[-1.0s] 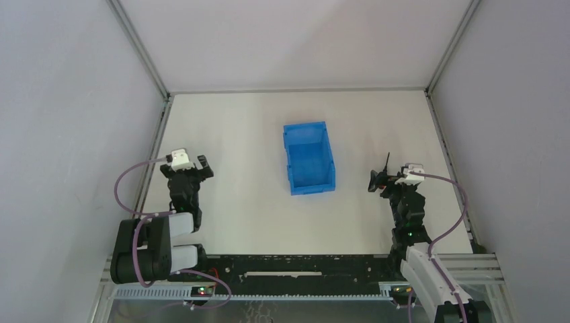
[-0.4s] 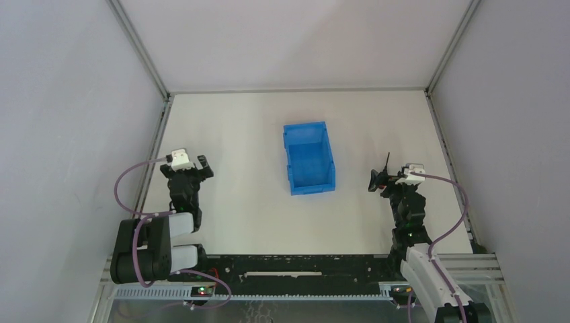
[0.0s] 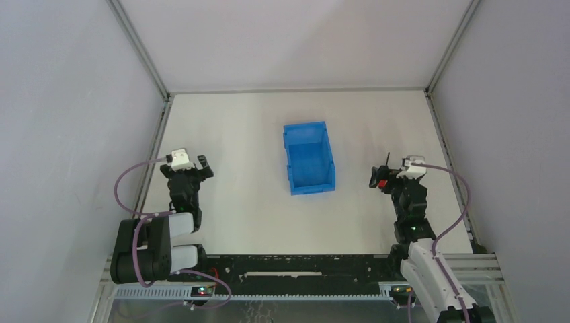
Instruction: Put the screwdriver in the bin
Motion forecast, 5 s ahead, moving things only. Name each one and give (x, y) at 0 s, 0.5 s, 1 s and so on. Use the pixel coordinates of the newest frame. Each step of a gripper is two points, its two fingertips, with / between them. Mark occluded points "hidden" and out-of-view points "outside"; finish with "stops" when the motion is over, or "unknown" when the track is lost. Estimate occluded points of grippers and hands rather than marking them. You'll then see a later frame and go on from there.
red-handled screwdriver: (385, 172) (385, 172) (385, 172) (385, 172) (385, 172) (385, 172) (382, 170) (383, 169) (390, 159) (383, 139) (348, 122)
right gripper: (372, 186)/(399, 194) (379, 164)/(407, 174) (379, 161)/(407, 170) (371, 164)/(401, 172) (366, 171)/(394, 178) (368, 176)/(390, 182) (376, 176)/(384, 178) (379, 174)/(385, 176) (385, 165)/(392, 167) (379, 148)/(387, 150) (346, 134)/(354, 135)

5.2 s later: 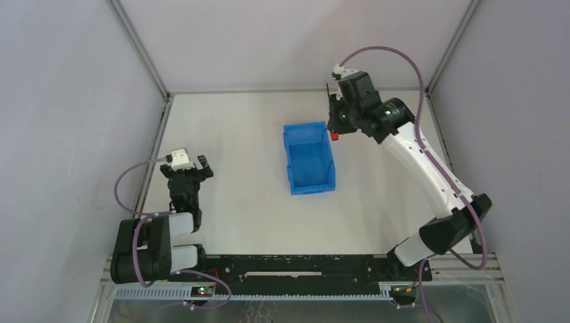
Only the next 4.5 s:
red-handled screwdriver: (331, 114) (315, 127) (310, 146) (308, 160) (306, 164) (303, 168) (297, 170) stops
right gripper: (330, 128)/(338, 128) (314, 137)/(321, 136) (310, 154)/(316, 152) (308, 166)/(314, 163) (306, 169)/(313, 166) (302, 172)/(318, 164) (296, 164)/(323, 155) (306, 154)/(338, 148) (328, 145)/(363, 143) (372, 145)/(407, 147)

